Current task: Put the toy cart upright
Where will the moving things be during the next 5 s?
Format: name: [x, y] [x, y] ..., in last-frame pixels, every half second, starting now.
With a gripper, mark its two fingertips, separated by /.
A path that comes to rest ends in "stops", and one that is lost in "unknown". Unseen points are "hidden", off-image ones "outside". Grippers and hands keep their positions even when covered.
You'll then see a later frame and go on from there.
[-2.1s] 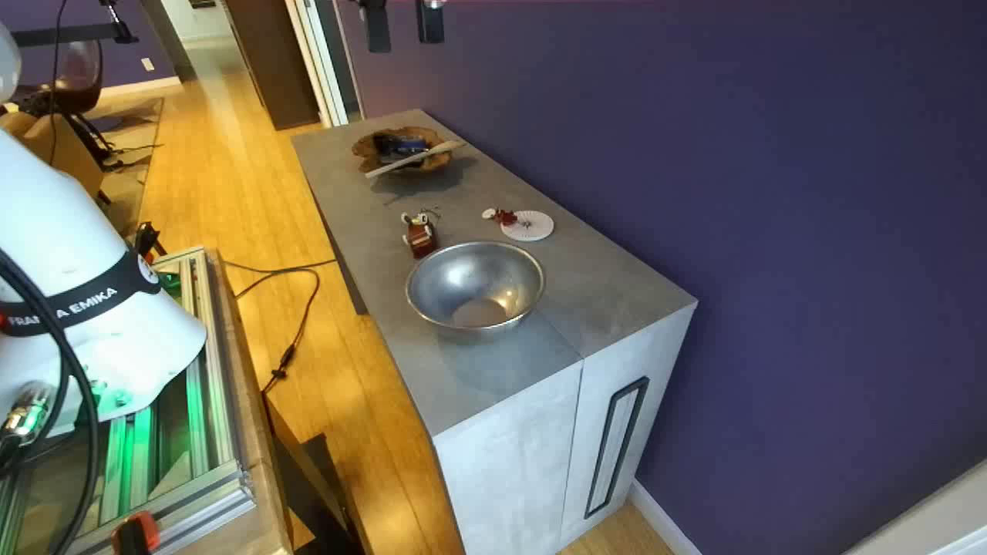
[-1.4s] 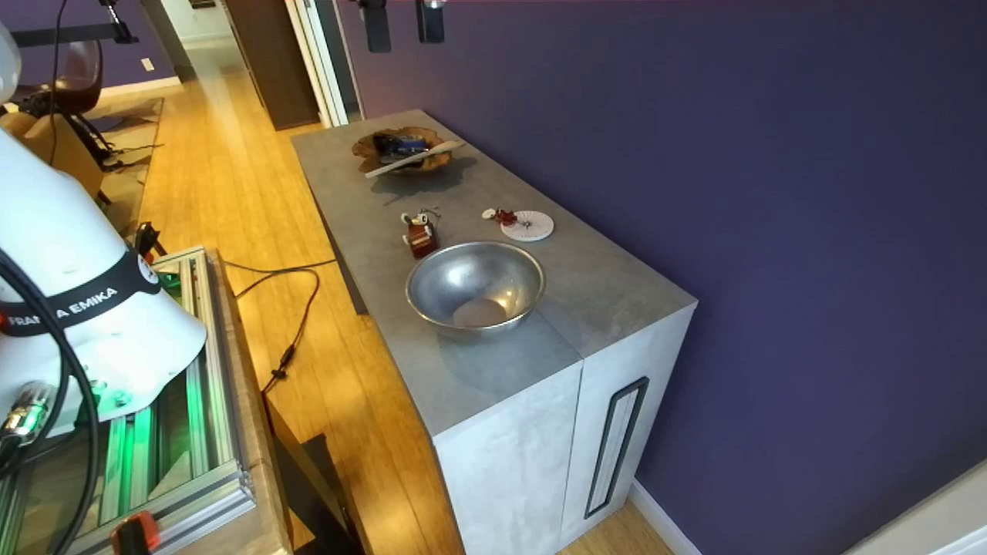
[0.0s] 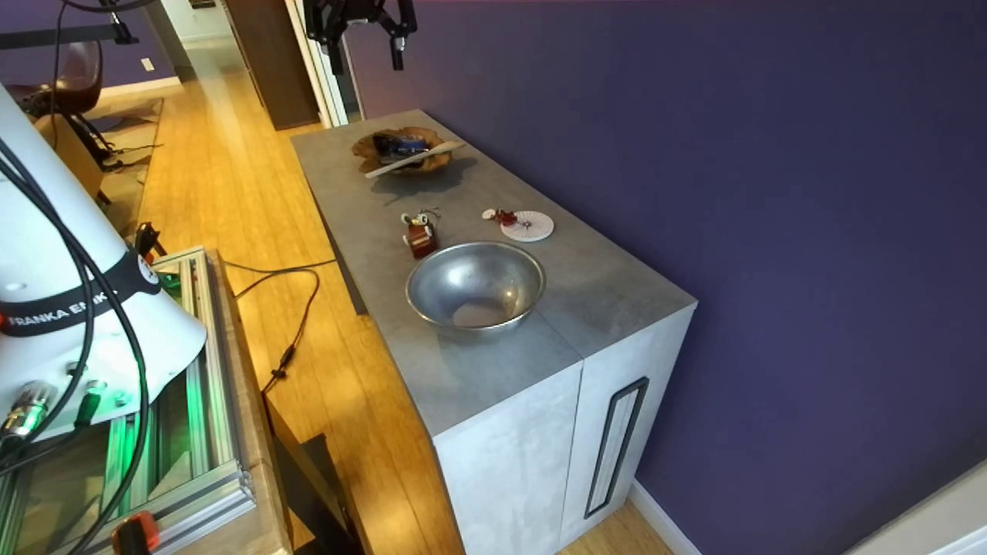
gripper: [400, 68]/[345, 74] [386, 134]/[334, 127] [404, 166]/[357, 161] [413, 179]/[368, 174] [421, 191]/[378, 184] [427, 199]/[385, 190] [440, 206]/[399, 200] [447, 210]/[408, 206] [438, 215]/[420, 213] [433, 217]/[429, 217] [442, 211]/[438, 210]

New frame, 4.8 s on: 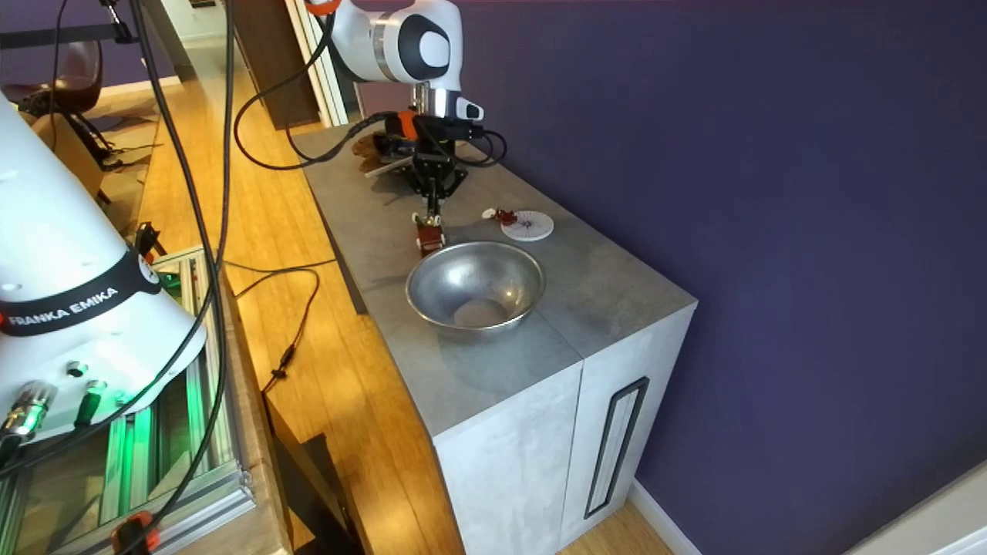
red toy cart: [429, 233] [436, 221] [427, 200] [418, 189] [409, 177] [411, 177] [416, 173] [415, 178] [418, 187] hidden hidden
gripper: [438, 217]/[434, 217] [444, 194]/[440, 194] [431, 169]/[427, 169] [417, 139]/[413, 139] [409, 143]/[405, 143] [410, 144]/[407, 143] [421, 142]/[417, 141] [411, 149]/[407, 149] [407, 159]/[403, 159] [418, 172]/[415, 172] [429, 188]/[425, 188]

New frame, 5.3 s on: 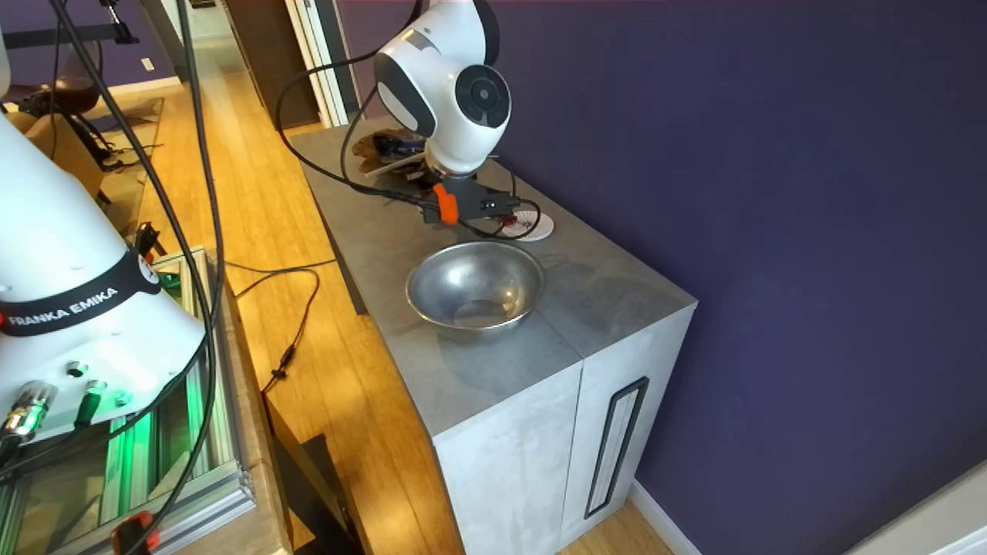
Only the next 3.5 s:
gripper: [435, 194]/[431, 194] [443, 198]/[440, 198] [447, 201]/[441, 201] [459, 207]/[428, 208] [459, 185]/[411, 187] [450, 157]/[400, 159] [438, 149]/[392, 146] [439, 148]/[397, 141]

